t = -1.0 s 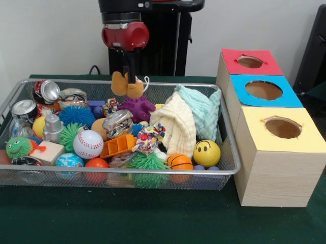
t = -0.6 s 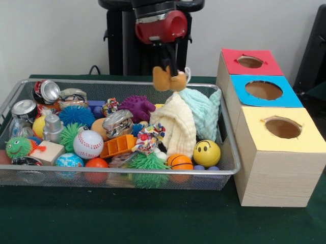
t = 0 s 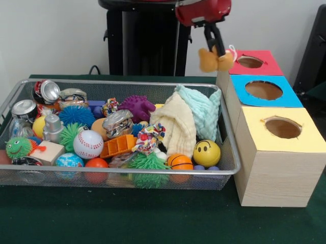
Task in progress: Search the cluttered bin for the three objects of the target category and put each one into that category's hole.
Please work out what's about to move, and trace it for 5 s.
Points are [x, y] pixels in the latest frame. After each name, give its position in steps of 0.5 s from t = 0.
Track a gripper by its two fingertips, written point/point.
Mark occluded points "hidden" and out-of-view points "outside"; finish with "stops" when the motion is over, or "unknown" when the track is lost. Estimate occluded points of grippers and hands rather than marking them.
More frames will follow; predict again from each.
small orange plush monkey: [216, 59] [250, 46] [270, 34] [278, 33] [282, 28] [281, 27] [277, 32] [275, 40] [267, 52] [260, 50] [254, 48]
gripper: [215, 57]/[215, 57] [249, 43]/[249, 43] [270, 32]/[270, 32] [278, 30]/[278, 30] [281, 27]/[281, 27] [280, 26]/[280, 26] [276, 29]/[276, 29] [273, 40]/[273, 40] [266, 51]/[266, 51] [259, 49]/[259, 49] [253, 47]/[253, 47]

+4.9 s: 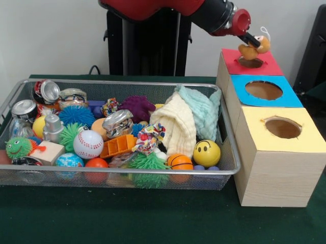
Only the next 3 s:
small orange plush monkey: [254, 48] [255, 47] [255, 46] [253, 57] stops
gripper: [253, 47]/[253, 47] [254, 46]/[254, 46] [254, 45]/[254, 45] [259, 44]/[247, 45] [259, 43]/[247, 45] [259, 43]/[247, 45] [251, 47]/[251, 47]

